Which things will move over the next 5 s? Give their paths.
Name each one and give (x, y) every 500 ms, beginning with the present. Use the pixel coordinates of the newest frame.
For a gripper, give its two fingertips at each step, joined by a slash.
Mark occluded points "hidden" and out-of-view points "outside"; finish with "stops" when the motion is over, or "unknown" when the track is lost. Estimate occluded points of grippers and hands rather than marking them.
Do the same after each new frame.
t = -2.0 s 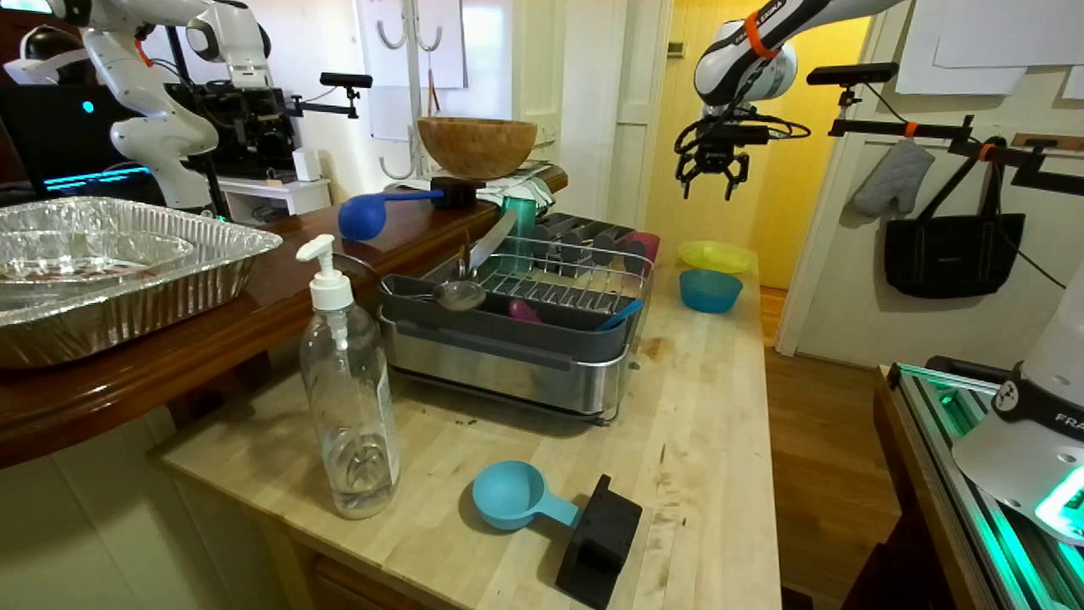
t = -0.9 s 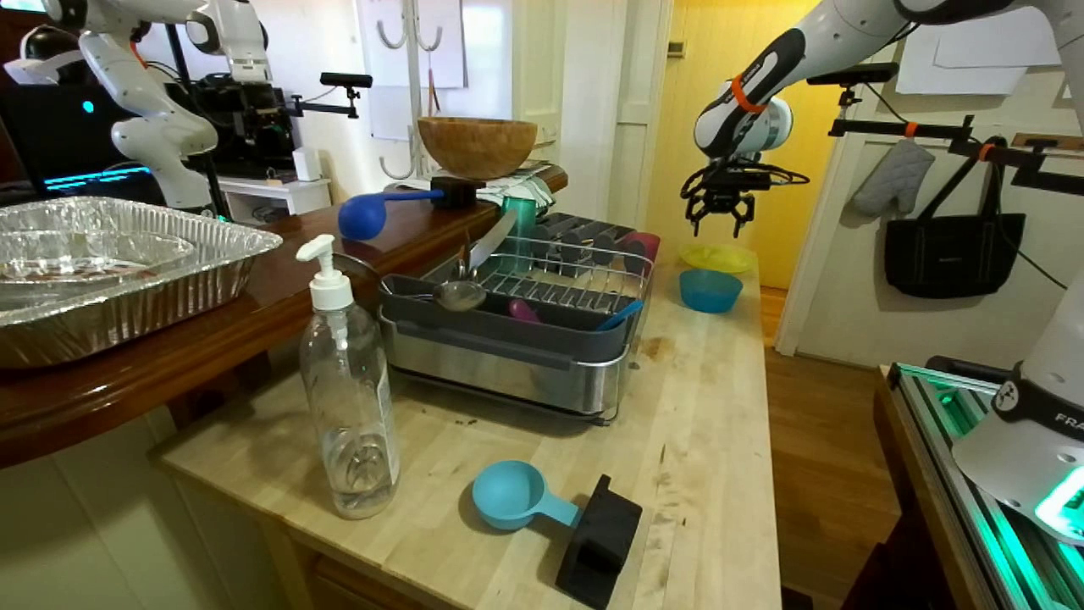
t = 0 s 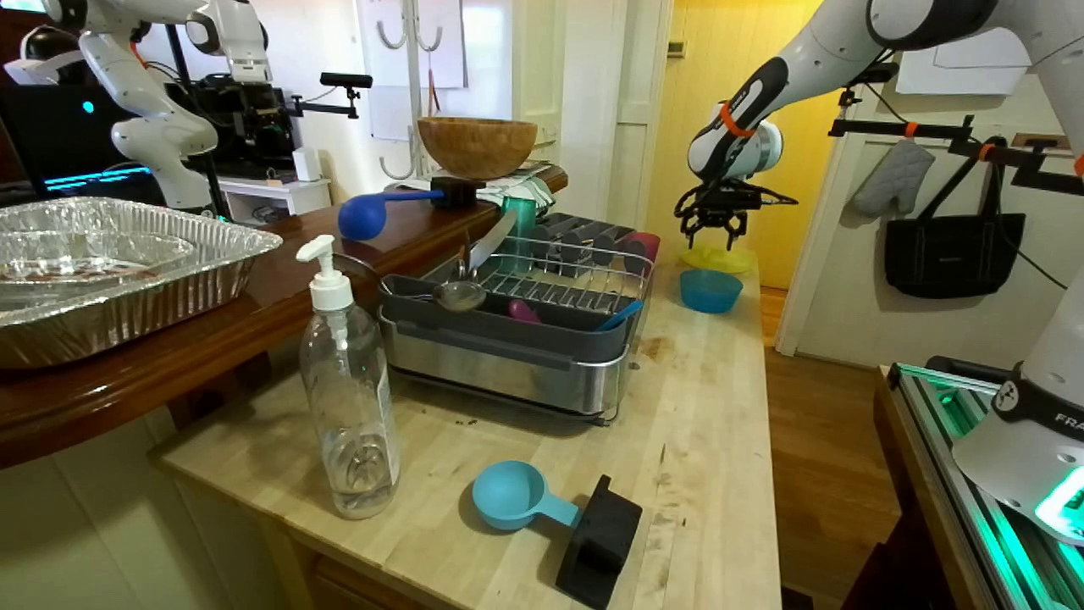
lime green plastic spoon: (706, 256) (706, 256) (706, 256) (704, 254) (694, 227) (679, 198) (654, 173) (635, 161) (627, 158) (626, 163) (630, 170)
gripper: (727, 249)/(692, 248) (716, 253)/(695, 253) (707, 253)/(698, 252) (703, 252)/(699, 252) (694, 232)/(691, 231) (676, 190)/(673, 190) (649, 167)/(645, 166) (623, 155)/(619, 155) (607, 153)/(604, 153) (602, 161)/(598, 161) (605, 170)/(601, 170)

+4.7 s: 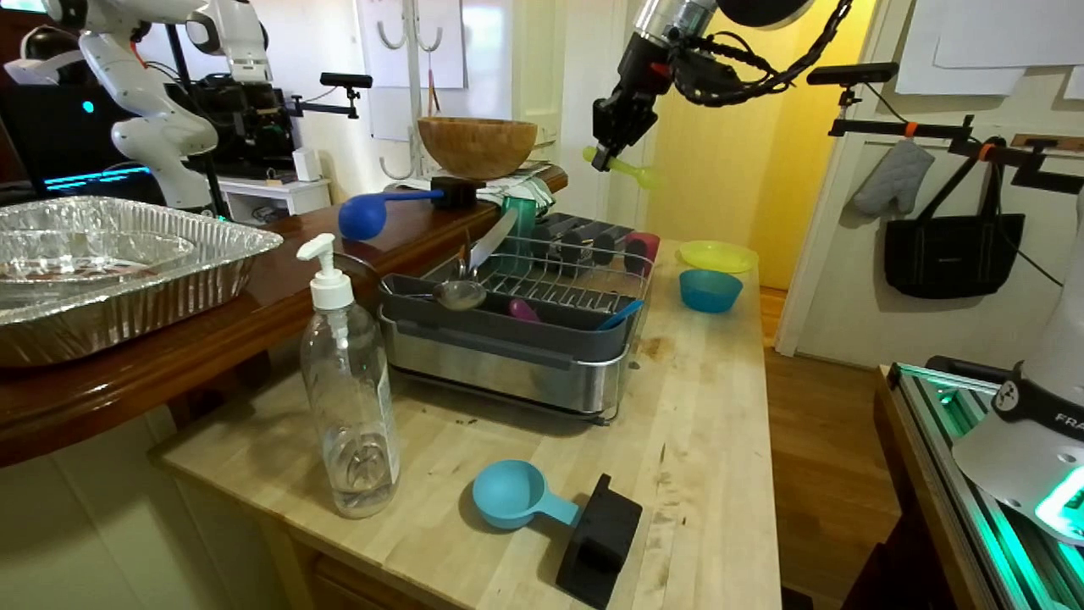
lime green plastic spoon: (628, 169) (631, 171) (624, 169) (603, 169) (580, 173) (567, 193) (557, 214) (552, 221) (551, 220) (557, 214) (563, 213)
gripper: (603, 168)/(599, 169) (605, 170)/(602, 170) (600, 169)/(597, 169) (569, 159)/(566, 159) (547, 164)/(543, 165) (528, 179)/(525, 179) (517, 203)/(514, 204) (512, 205)/(509, 206) (512, 204)/(509, 205) (520, 181)/(518, 182) (522, 195)/(519, 197)

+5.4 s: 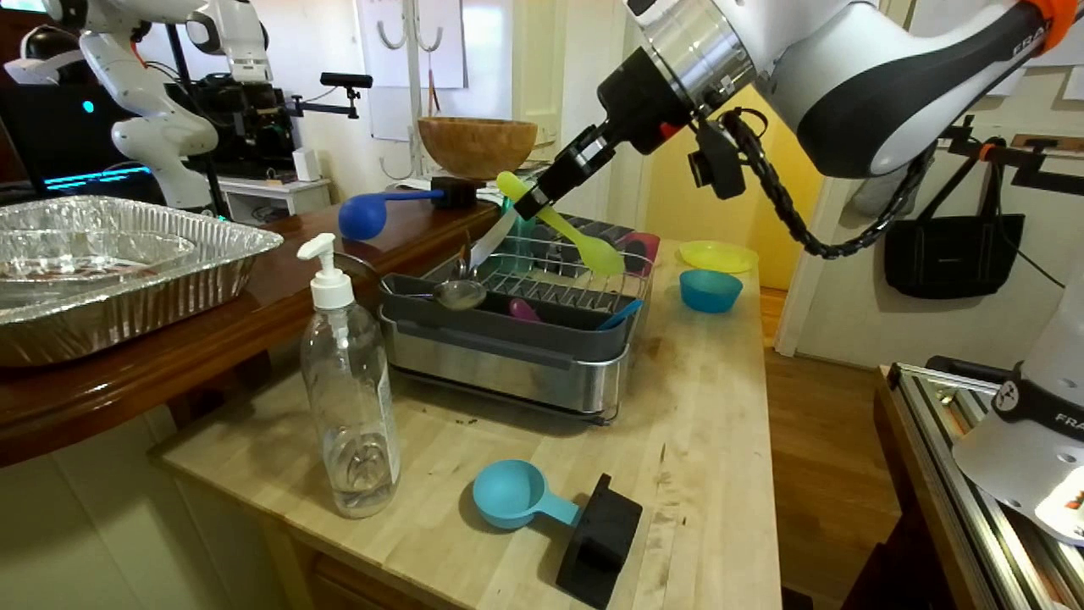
lime green plastic spoon: (566, 229) (569, 235) (572, 256) (562, 278) (546, 300) (536, 309) stops
gripper: (524, 210)/(522, 213) (530, 216)/(528, 219) (534, 237)/(531, 240) (528, 250)/(525, 254) (519, 287)/(515, 291) (501, 285)/(492, 294) (512, 259)/(476, 286) (515, 220)/(469, 242) (514, 193)/(466, 200) (521, 185)/(475, 183) (531, 192)/(486, 187)

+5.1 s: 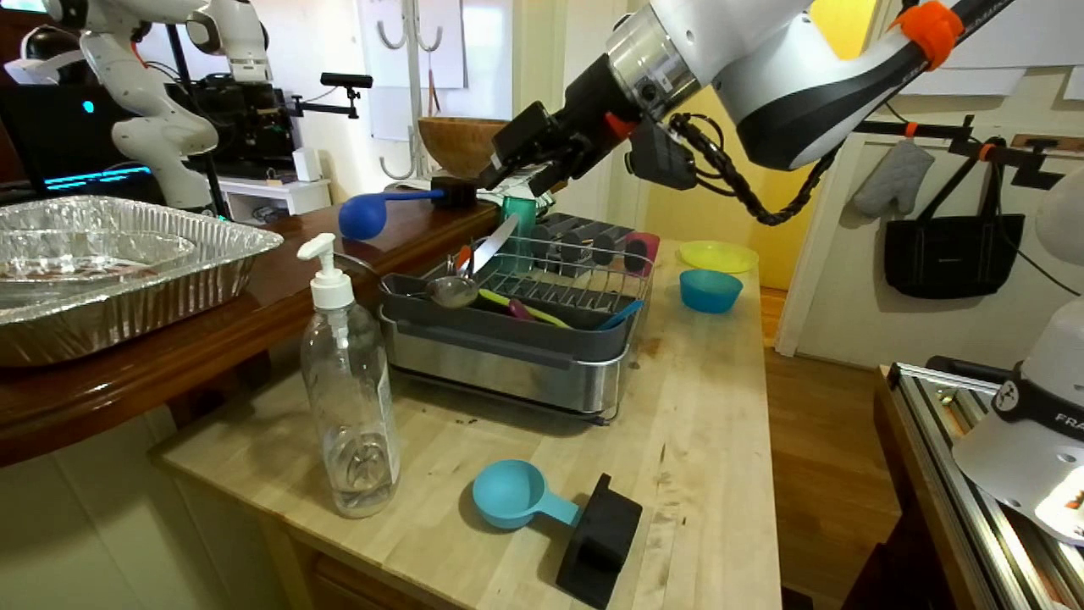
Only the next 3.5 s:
gripper: (531, 193)/(487, 188) (528, 202)/(487, 202) (519, 213)/(484, 222) (519, 180)/(490, 195) (543, 169)/(517, 181) (597, 138)/(578, 145) (642, 127)/(630, 128) (641, 126)/(630, 128)

